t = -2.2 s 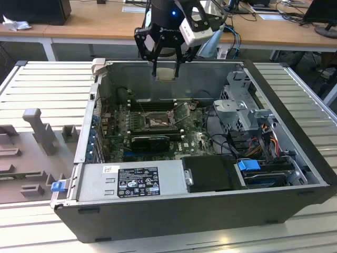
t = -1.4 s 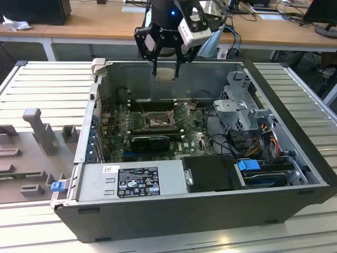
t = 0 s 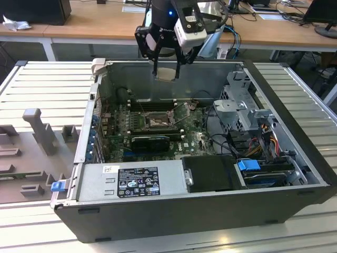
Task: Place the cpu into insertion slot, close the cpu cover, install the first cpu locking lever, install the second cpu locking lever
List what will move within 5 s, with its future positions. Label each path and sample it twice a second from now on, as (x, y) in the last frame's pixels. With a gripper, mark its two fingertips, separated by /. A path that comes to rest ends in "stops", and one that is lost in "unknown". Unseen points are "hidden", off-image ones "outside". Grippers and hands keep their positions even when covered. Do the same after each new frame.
gripper: (175, 77)/(157, 74) (176, 77)/(157, 74) (176, 78)/(158, 74) (176, 78)/(158, 74) (176, 79)/(158, 75) (176, 80)/(158, 76) (176, 80)/(159, 76) (177, 81)/(160, 75) stops

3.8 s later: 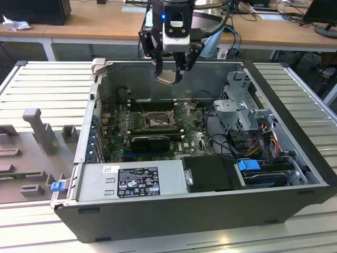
gripper: (177, 82)/(161, 76) (177, 83)/(161, 76) (177, 83)/(162, 76) (177, 84)/(163, 76) (177, 85)/(164, 76) (177, 85)/(164, 76) (177, 85)/(165, 76) stops

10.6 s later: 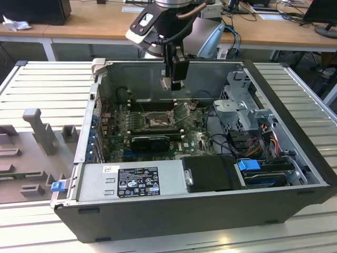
silver square CPU: (172, 83) (172, 83) (172, 84) (172, 84) (172, 84) (172, 85) (172, 86) (172, 88) (172, 89) (172, 91) (172, 93)
gripper: (175, 90)/(170, 79) (175, 90)/(170, 79) (175, 91)/(171, 79) (174, 91)/(171, 80) (174, 91)/(171, 80) (174, 92)/(171, 81) (174, 93)/(171, 82) (174, 95)/(171, 84) (173, 97)/(171, 85) (173, 98)/(171, 87) (173, 100)/(171, 88)

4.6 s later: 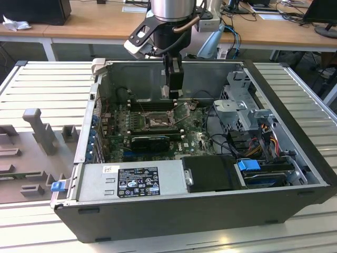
silver square CPU: (172, 92) (172, 93) (172, 94) (171, 95) (171, 96) (171, 97) (171, 98) (171, 99) (171, 99) stops
gripper: (173, 99)/(171, 87) (173, 100)/(171, 89) (173, 101)/(171, 90) (173, 102)/(171, 91) (173, 103)/(170, 92) (172, 104)/(170, 93) (172, 104)/(170, 93) (172, 105)/(171, 94) (172, 106)/(171, 95) stops

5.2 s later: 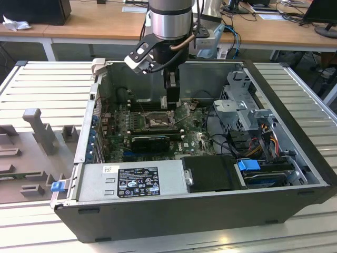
silver square CPU: (171, 102) (170, 104) (169, 106) (166, 107) (163, 109) (161, 110) (158, 112) (158, 112) (158, 114) (158, 117) (158, 117)
gripper: (171, 109)/(170, 98) (171, 111)/(170, 99) (171, 115)/(169, 103) (170, 117)/(168, 106) (166, 117)/(164, 106) (162, 118)/(160, 106) (159, 118)/(158, 107) (159, 118)/(157, 107) (159, 119)/(157, 109) (158, 123)/(157, 113) (158, 124)/(157, 113)

